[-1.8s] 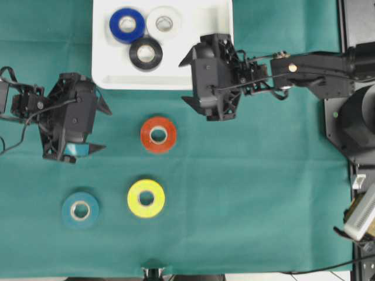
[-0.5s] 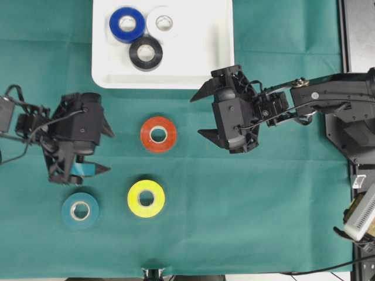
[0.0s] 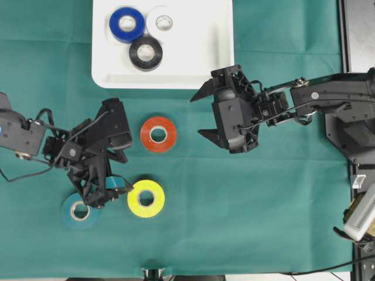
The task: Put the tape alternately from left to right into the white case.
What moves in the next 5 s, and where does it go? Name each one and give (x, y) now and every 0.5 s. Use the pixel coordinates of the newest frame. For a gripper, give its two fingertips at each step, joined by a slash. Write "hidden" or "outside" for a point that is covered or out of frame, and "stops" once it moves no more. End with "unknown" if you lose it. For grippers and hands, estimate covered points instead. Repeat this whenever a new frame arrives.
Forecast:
yellow tape roll: (146, 198) (146, 198) (146, 198) (146, 198) (146, 198) (148, 198) (146, 199) (144, 193) (146, 155) (147, 121) (140, 98)
robot's left gripper: (127, 158)/(134, 194) (131, 165)/(141, 201) (138, 172)/(148, 208) (138, 172)/(149, 208) (141, 173)/(151, 205) (145, 183)/(148, 192) (145, 184)/(148, 194) (139, 182)/(142, 193) (139, 144)/(143, 154) (143, 102)/(148, 111) (139, 70)/(144, 79)

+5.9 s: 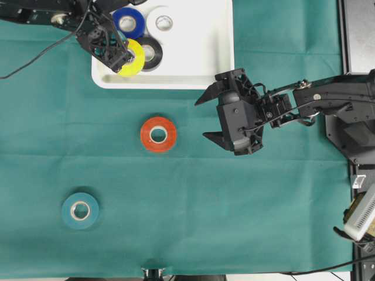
robot's left gripper: (120, 42)/(126, 49) (120, 41)/(126, 50) (114, 30)/(131, 62) (114, 27)/(131, 60) (119, 65)/(128, 102) (115, 111)/(115, 150) (111, 117)/(110, 157) stops
robot's right gripper: (205, 139)/(199, 104) (205, 139)/(199, 104) (205, 139)/(199, 104) (205, 139)/(199, 104) (205, 139)/(199, 104) (205, 139)/(199, 104) (204, 141)/(198, 105) (192, 157)/(183, 122) (174, 160)/(166, 126) (170, 162)/(162, 129) (167, 165)/(158, 133)

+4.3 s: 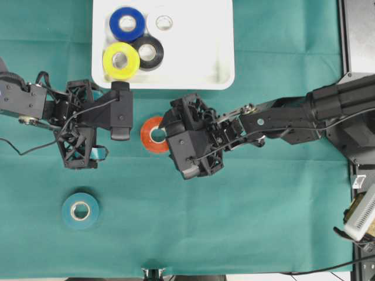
red tape roll: (158, 135) (157, 137) (156, 139) (156, 139) (157, 138) (164, 117) (180, 72) (193, 39) (200, 19) (203, 18) (201, 22)
robot's right gripper: (171, 160)/(163, 127) (169, 165)/(160, 133) (163, 161)/(156, 138) (160, 154)/(159, 150) (163, 159)/(161, 154) (167, 145)/(166, 140) (183, 89)/(183, 84) (195, 45)/(196, 41) (198, 34)/(199, 30) (199, 33)/(201, 29) (195, 45)/(205, 16)

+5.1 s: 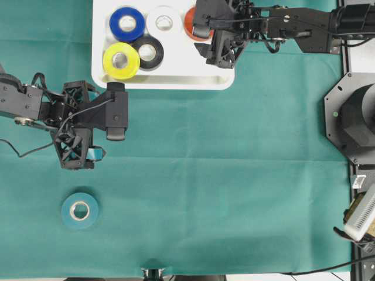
teal tape roll: (80, 210) (80, 210) (80, 210) (80, 210) (80, 210) (80, 210) (80, 210) (80, 210) (80, 210) (80, 210) (93, 193)
robot's left gripper: (107, 118)/(106, 157) (107, 119)/(106, 159) (107, 120)/(106, 159) (106, 119)/(104, 159) (104, 130)/(102, 170) (95, 164)/(86, 205) (89, 178)/(76, 219) (94, 180)/(82, 221) (92, 178)/(81, 217) (91, 189)/(86, 206) (95, 196)/(92, 206)
robot's right gripper: (195, 45)/(205, 16) (192, 62)/(199, 31) (191, 91)/(199, 62) (193, 115)/(199, 85) (193, 115)/(199, 86) (191, 116)/(197, 86) (191, 118)/(197, 88) (190, 120)/(196, 90) stops

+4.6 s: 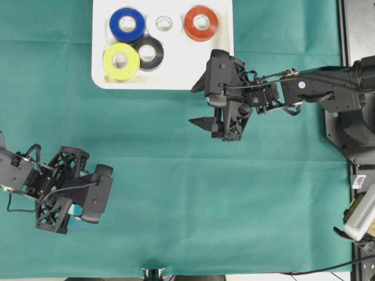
teal tape roll: (80, 210) (97, 188) (113, 167) (131, 140) (151, 108) (171, 75) (178, 61) (182, 54) (186, 52) stops
robot's left gripper: (91, 194)/(88, 203) (98, 195)/(95, 205) (117, 169)/(115, 179) (130, 124)/(131, 134) (142, 100)/(142, 109) (169, 57)/(172, 66) (180, 38)/(183, 47) (180, 32)/(185, 52) (178, 23)/(187, 60) (166, 35)/(173, 74) (145, 71)/(147, 111)
robot's right gripper: (190, 122)/(196, 92) (190, 122)/(195, 93) (190, 124)/(195, 94) (191, 127)/(195, 97) (191, 128)/(196, 98) stops

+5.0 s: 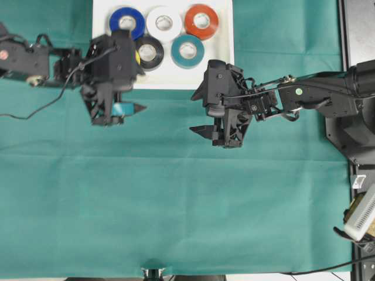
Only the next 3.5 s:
robot's left gripper: (145, 71)/(146, 112) (131, 100)/(127, 140) (127, 102)/(122, 143) (119, 100)/(114, 141) (104, 96)/(99, 139) (92, 93)/(87, 136) (73, 87)/(67, 132) (51, 84)/(45, 130)
robot's right gripper: (191, 130)/(196, 100) (190, 130)/(194, 100) (190, 130)/(195, 100) (196, 129)/(200, 98) (209, 126)/(212, 95) (226, 125)/(229, 94) (250, 120)/(252, 88) (270, 119)/(270, 87)

